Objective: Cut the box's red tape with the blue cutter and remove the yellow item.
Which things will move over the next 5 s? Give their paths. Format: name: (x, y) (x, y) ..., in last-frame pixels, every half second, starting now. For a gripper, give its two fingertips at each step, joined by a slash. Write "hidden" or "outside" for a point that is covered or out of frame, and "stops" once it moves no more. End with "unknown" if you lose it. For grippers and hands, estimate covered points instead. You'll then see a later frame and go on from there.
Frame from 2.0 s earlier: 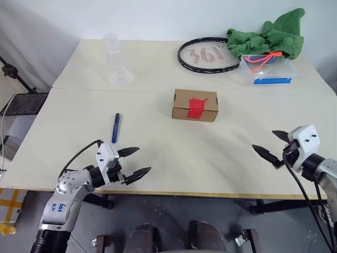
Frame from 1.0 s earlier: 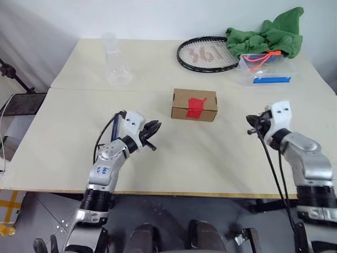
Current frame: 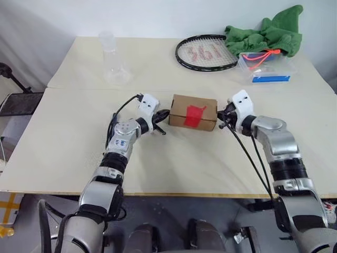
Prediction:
cardboard box with red tape: (193, 113) (206, 139) (211, 140) (210, 141) (209, 141) (203, 143) stops
left gripper: (169, 111)/(170, 112) (188, 151)/(188, 153) (166, 141)/(166, 143) (184, 146)/(184, 148) (201, 151)/(201, 153) (210, 158)/(210, 160) (180, 113)/(180, 115) (137, 114)/(147, 118) (113, 124)/(131, 128) (105, 135)/(127, 137) (109, 133)/(120, 133)
right gripper: (217, 113)/(217, 115) (225, 120)/(224, 122) (256, 90)/(255, 92) (238, 108)/(237, 110) (221, 125)/(220, 128) (211, 125)/(211, 128) (243, 122)/(243, 123) (244, 123)/(239, 133) (241, 118)/(236, 134) (240, 115)/(234, 135) (240, 120)/(233, 139)

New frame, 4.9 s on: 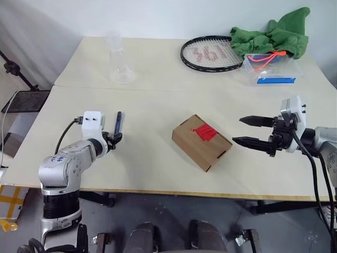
cardboard box with red tape: (202, 143) (202, 143) (200, 143) (197, 142) (197, 142) (197, 142) (197, 142) (197, 142) (196, 142) stops
blue cutter: (117, 126) (115, 126) (121, 133) (126, 139) (136, 164) (139, 179) (140, 179) (140, 177) (145, 163) (154, 131) (154, 121)
left gripper: (108, 133)/(122, 133) (112, 132)/(115, 133) (115, 139)/(117, 141) (118, 146)/(120, 149) (126, 165)/(126, 170) (128, 178)/(128, 183) (130, 178)/(130, 183) (131, 175)/(131, 180) (135, 164)/(135, 168) (145, 134)/(146, 139) (150, 122)/(152, 127)
right gripper: (239, 120)/(232, 139) (242, 120)/(234, 138) (226, 117)/(220, 138) (211, 113)/(206, 139) (178, 136)/(179, 156) (158, 166)/(156, 169) (158, 174)/(157, 179) (148, 171)/(148, 176) (159, 147)/(159, 158) (170, 119)/(170, 124) (159, 111)/(158, 114)

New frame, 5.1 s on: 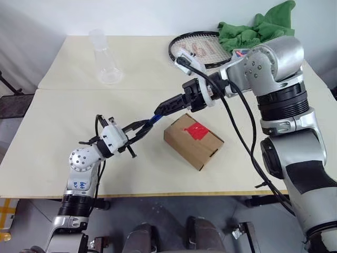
cardboard box with red tape: (193, 142) (193, 142) (193, 142) (193, 142) (195, 142) (198, 142) (200, 141) stops
blue cutter: (154, 120) (156, 119) (156, 119) (159, 112) (185, 102) (222, 96) (233, 100) (227, 105) (220, 111) stops
left gripper: (151, 121)/(153, 125) (152, 121)/(154, 126) (152, 121)/(154, 125) (123, 111)/(138, 126) (132, 123)/(145, 135) (172, 126)/(176, 131) (189, 130)/(189, 132) (190, 132)/(190, 134) stops
right gripper: (155, 111)/(154, 114) (156, 115)/(155, 118) (157, 115)/(157, 118) (161, 108)/(162, 110) (188, 99)/(188, 102) (224, 95)/(223, 98) (234, 100)/(233, 103) (227, 105)/(226, 109) (220, 111)/(219, 114) stops

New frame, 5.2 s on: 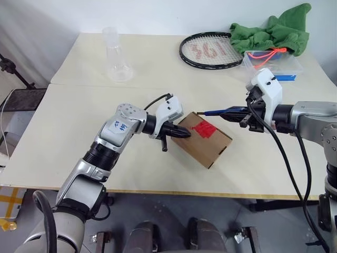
blue cutter: (221, 112) (221, 112) (222, 112) (224, 112) (222, 116) (223, 116) (227, 114) (227, 113) (226, 113) (225, 113) (226, 118)
right gripper: (221, 112)/(220, 115) (221, 112)/(220, 116) (222, 112)/(221, 116) (225, 112)/(224, 115) (222, 116)/(221, 120) (224, 118)/(223, 122) (228, 116)/(227, 121) (229, 115)/(227, 120) (227, 114)/(226, 119) (227, 115)/(226, 119) (228, 120)/(226, 124)

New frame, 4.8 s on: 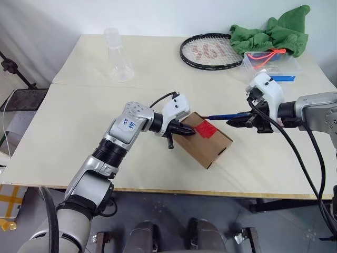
cardboard box with red tape: (202, 140) (202, 140) (203, 140) (203, 140) (203, 140) (203, 140) (200, 144) (200, 145) (199, 146) (197, 147) (196, 149)
blue cutter: (225, 117) (226, 120) (228, 122) (232, 128) (243, 134) (273, 116) (276, 142) (263, 155) (260, 157) stops
left gripper: (195, 131)/(195, 134) (195, 131)/(195, 134) (197, 131)/(197, 134) (197, 131)/(197, 133) (197, 131)/(197, 133) (196, 129)/(196, 131) (199, 124)/(199, 126) (180, 135)/(179, 137) (162, 149)/(165, 153) (160, 144)/(171, 154) (166, 147)/(177, 157)
right gripper: (227, 119)/(226, 123) (228, 121)/(226, 125) (232, 126)/(230, 130) (238, 133)/(236, 138) (250, 139)/(247, 143) (275, 124)/(273, 129) (274, 149)/(272, 151) (263, 133)/(251, 139) (240, 119)/(228, 128) (221, 125)/(219, 128) (214, 140)/(212, 142)

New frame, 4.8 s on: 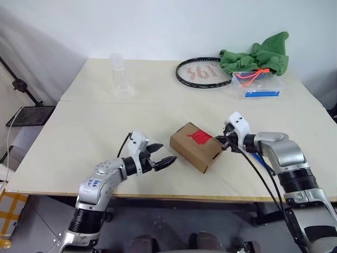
cardboard box with red tape: (197, 147) (193, 151) (189, 154) (186, 155) (187, 154) (187, 154) (187, 154) (189, 154) (191, 154) stops
blue cutter: (259, 158) (259, 159) (259, 158) (261, 154) (262, 152) hidden hidden hidden hidden (270, 157) (270, 157)
left gripper: (163, 145)/(177, 157) (171, 150)/(176, 156) (173, 155)/(173, 157) (168, 156)/(168, 158) (164, 149)/(164, 151) (168, 136)/(168, 138) (177, 133)/(177, 135) (182, 139)/(182, 141) (182, 143)/(182, 145) (183, 142)/(183, 144) (187, 140)/(187, 142)
right gripper: (216, 137)/(214, 139) (211, 145)/(210, 147) (206, 153)/(205, 155) (204, 158)/(204, 160) (211, 152)/(209, 154) (218, 137)/(207, 145) (217, 131)/(202, 140) (216, 130)/(202, 140) (221, 131)/(206, 142) stops

